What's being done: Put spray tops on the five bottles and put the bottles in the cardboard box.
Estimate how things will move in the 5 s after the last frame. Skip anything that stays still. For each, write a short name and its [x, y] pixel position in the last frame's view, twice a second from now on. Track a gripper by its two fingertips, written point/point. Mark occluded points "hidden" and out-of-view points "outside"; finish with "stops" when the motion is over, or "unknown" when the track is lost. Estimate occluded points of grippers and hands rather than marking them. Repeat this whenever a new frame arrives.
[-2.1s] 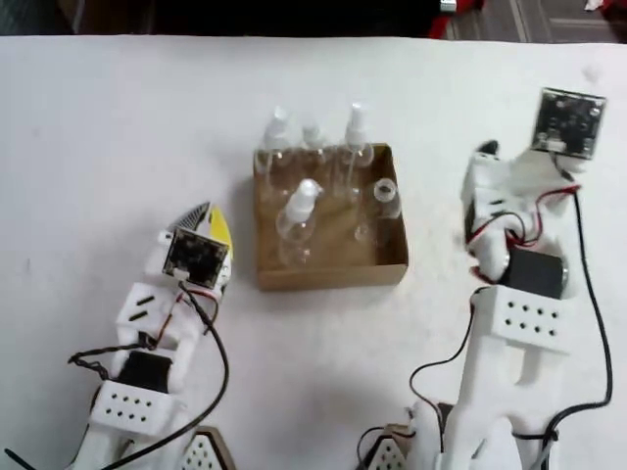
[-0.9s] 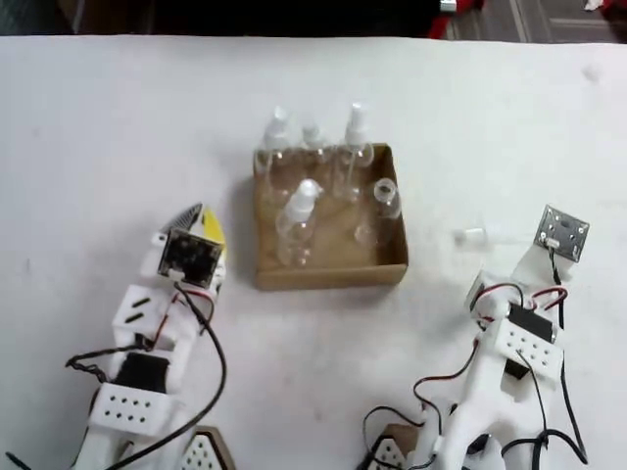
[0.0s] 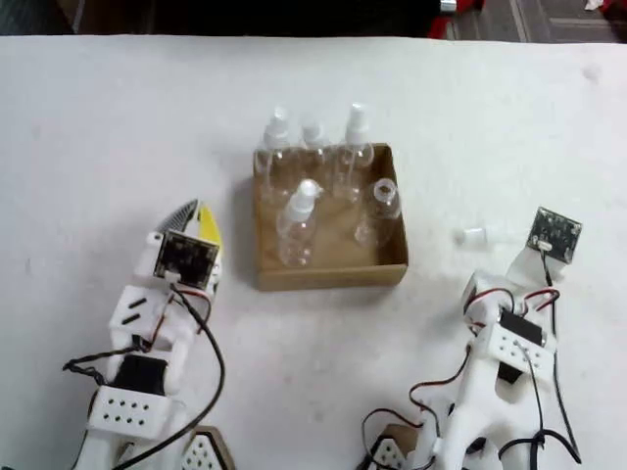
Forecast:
right gripper: [480, 294]/[516, 307] [484, 292]/[520, 306] [564, 262]/[598, 292] [520, 256]/[562, 261] [484, 248]/[533, 233] [486, 229]/[529, 211] [487, 238]/[520, 221] [484, 245]/[500, 215] [482, 247]/[492, 219] [480, 242]/[487, 225] [496, 230]/[502, 212]

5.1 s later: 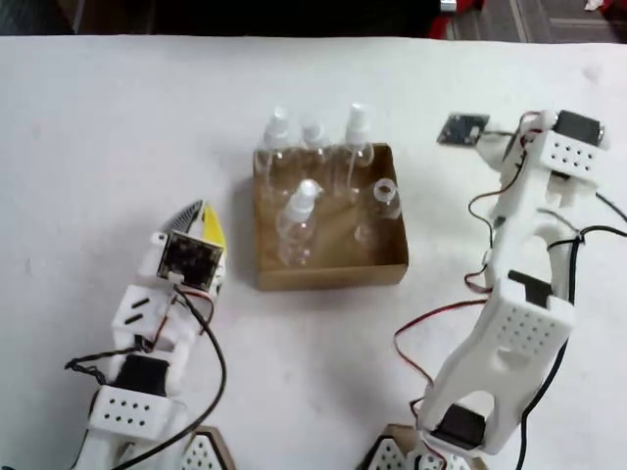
white spray top with tube: hidden hidden hidden hidden [455, 215] [456, 212] [453, 181] [414, 181] [431, 176] [443, 145] [443, 125]
right gripper: [499, 227]/[506, 210] [507, 204]/[520, 190] [509, 186]/[529, 175] [480, 204]/[503, 196] [441, 208]/[466, 202] [441, 199]/[471, 195] [439, 168]/[468, 165] [400, 171]/[428, 163] [416, 165]/[451, 161] [435, 128]/[466, 129] [441, 99]/[468, 110]

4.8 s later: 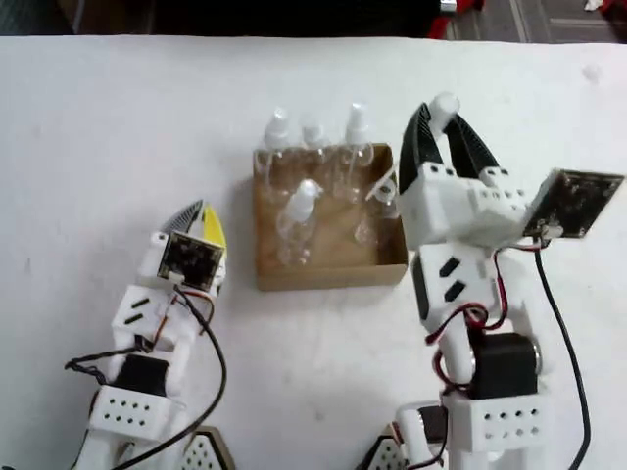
white spray top with tube: [428, 127] [466, 120] [455, 112] [445, 105] [436, 111] [410, 142] [392, 168] [389, 181] [386, 184] [383, 188] [381, 190]
right gripper: [424, 104]/[453, 114] [465, 93]/[492, 106] [452, 90]/[476, 101] [442, 79]/[466, 90] [433, 88]/[458, 99] [405, 117]/[429, 123] [387, 141]/[415, 144] [387, 149]/[424, 153] [391, 148]/[431, 151] [405, 145]/[453, 144] [433, 200]/[488, 194]

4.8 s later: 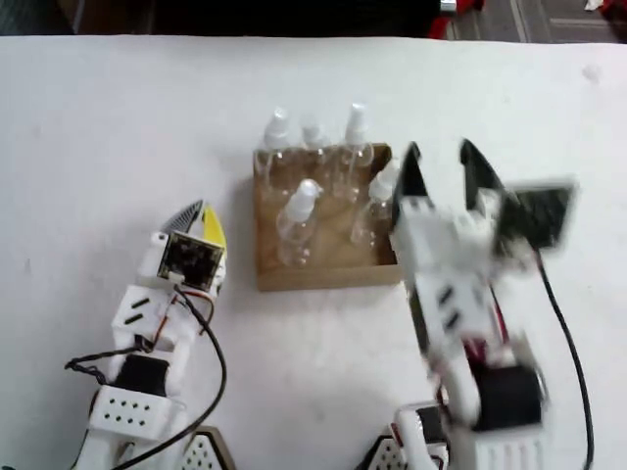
left gripper: [202, 201]/[208, 203] [193, 195]/[199, 197] [149, 178]/[156, 180] [122, 212]/[130, 213] [126, 249]/[134, 251] [146, 263]/[153, 265] [170, 292]/[178, 294] [173, 311]/[180, 313] stops
right gripper: [413, 143]/[465, 140] [449, 261]/[507, 251] [438, 273]/[491, 266] [436, 278]/[488, 272] [432, 291]/[482, 286] [426, 299]/[475, 294] [400, 309]/[444, 307] [385, 321]/[426, 320] [399, 323]/[439, 325] [409, 322]/[448, 327] [409, 322]/[440, 326]

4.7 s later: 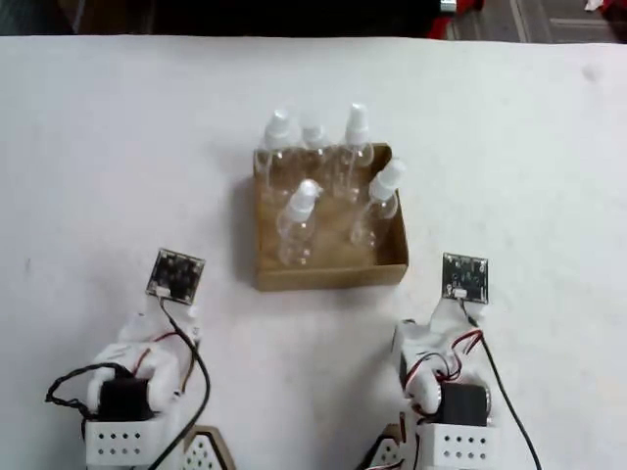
right gripper: [409, 322]/[448, 327] [409, 323]/[435, 326] [409, 323]/[421, 324] stops

